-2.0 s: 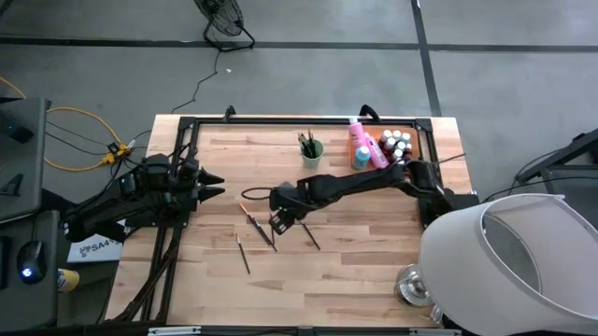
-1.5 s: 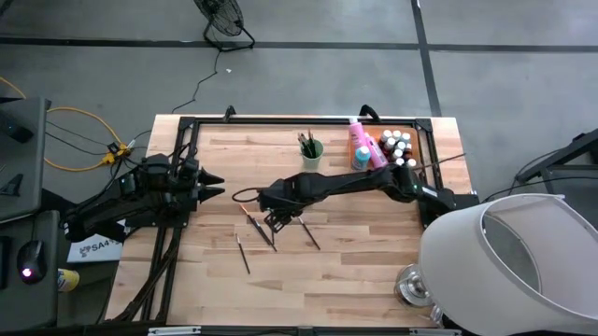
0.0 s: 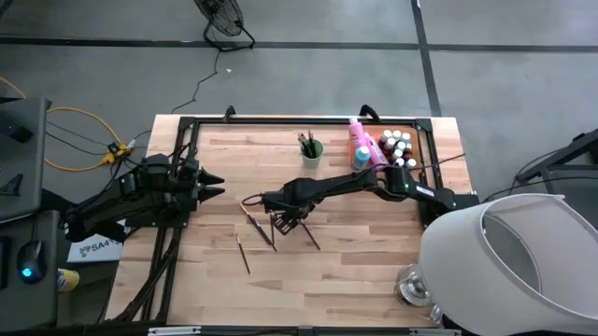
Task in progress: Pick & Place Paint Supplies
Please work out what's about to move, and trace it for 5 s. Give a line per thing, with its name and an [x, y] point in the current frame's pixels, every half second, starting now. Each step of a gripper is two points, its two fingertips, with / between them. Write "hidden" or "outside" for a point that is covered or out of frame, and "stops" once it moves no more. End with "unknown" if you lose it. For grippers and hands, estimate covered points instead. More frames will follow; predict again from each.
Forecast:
thin black paintbrush: [309, 234] [309, 234] [313, 230] [305, 207] hidden hidden hidden [311, 147] stops
robot's right gripper: [295, 220]/[303, 213] [298, 219]/[301, 215] [298, 218]/[298, 218] [288, 192]/[288, 192] [290, 126]/[290, 126] [305, 121]/[305, 121] [309, 128]/[309, 128] [309, 133]/[314, 129] [314, 150]/[321, 140] [346, 191]/[348, 181] [361, 192]/[361, 182]

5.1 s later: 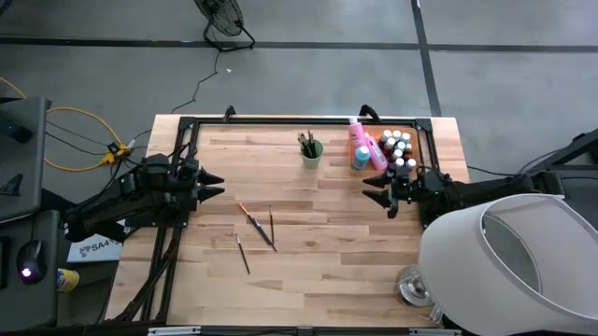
robot's left gripper: [223, 181]/[224, 190] [223, 181]/[224, 190] [224, 181]/[224, 190] [223, 181]/[224, 190] [223, 180]/[224, 190] [235, 181]/[236, 189] [257, 193]/[258, 202] [251, 196]/[252, 206] [227, 205]/[238, 208] [225, 221]/[238, 222] [225, 230]/[237, 231]
robot's right gripper: [362, 191]/[362, 181] [373, 202]/[371, 192] [375, 196]/[374, 186] stops

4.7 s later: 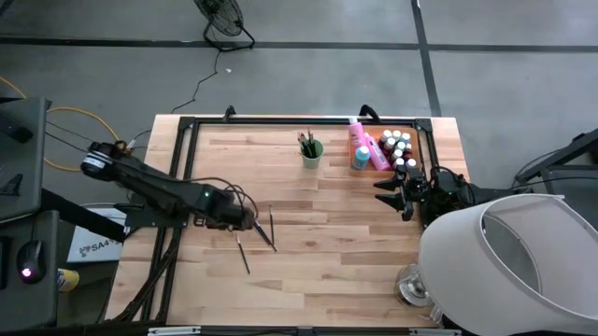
thin black paintbrush: [243, 254] [243, 254] [243, 254] [243, 254] [231, 258] [241, 257] [264, 225] [283, 175] hidden hidden hidden
robot's left gripper: [226, 225]/[239, 225] [228, 232]/[241, 234] [228, 236]/[241, 237] [229, 237]/[236, 237] [233, 238]/[233, 238] [248, 238]/[248, 238] [281, 202]/[281, 202] [302, 151]/[302, 151] [322, 125]/[322, 125] [327, 132]/[327, 132] [319, 133]/[322, 138]

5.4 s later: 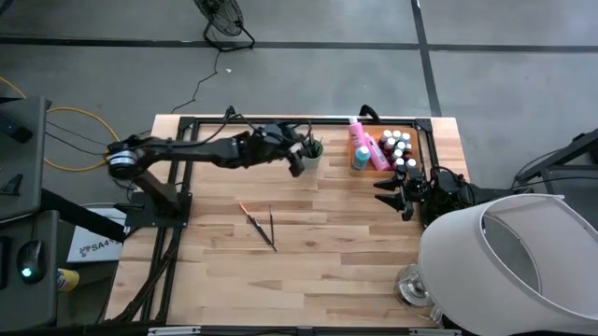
long orange-tipped paintbrush: [254, 224] [254, 224] [254, 224] [254, 224] [254, 224] [254, 224] [252, 228] [253, 232] [257, 220] [267, 182] [286, 156]
robot's left gripper: [306, 135]/[312, 146] [257, 171]/[265, 180] [233, 197]/[243, 200] [231, 204]/[242, 203] [237, 206]/[247, 200] [238, 209]/[246, 203] [241, 208]/[242, 208] [246, 211]/[246, 210] [256, 194]/[256, 194] [267, 157]/[267, 157] [287, 141]/[287, 141]

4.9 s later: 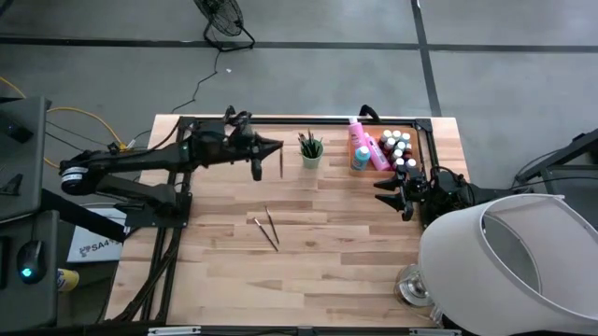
long orange-tipped paintbrush: [281, 160] [305, 144] [314, 141] [319, 149] stops
robot's left gripper: [282, 143]/[282, 143] [306, 132]/[306, 132] [319, 127]/[319, 127] [317, 126]/[319, 133] [299, 146]/[304, 154] [252, 188]/[259, 190] [243, 207]/[252, 207] [254, 213]/[261, 210] [250, 218]/[258, 214] stops

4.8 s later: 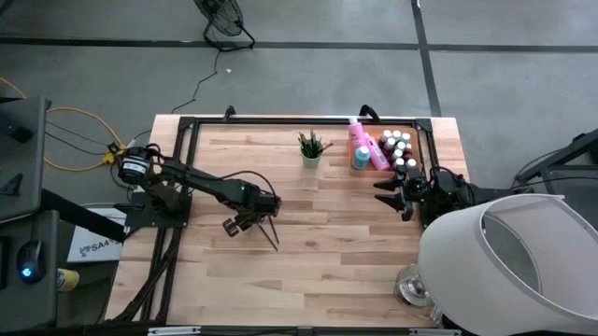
black paintbrush with silver ferrule: [265, 234] [265, 234] [264, 234] [267, 223] hidden hidden hidden hidden hidden [313, 147] [313, 147]
robot's left gripper: [252, 223]/[260, 217] [249, 220]/[256, 216] [252, 217]/[252, 217] [254, 214]/[254, 214] [287, 145]/[287, 145] [318, 119]/[318, 119] [325, 121]/[325, 121] [320, 126]/[320, 126] [315, 127]/[321, 134] [274, 160]/[282, 162] [262, 186]/[270, 186]

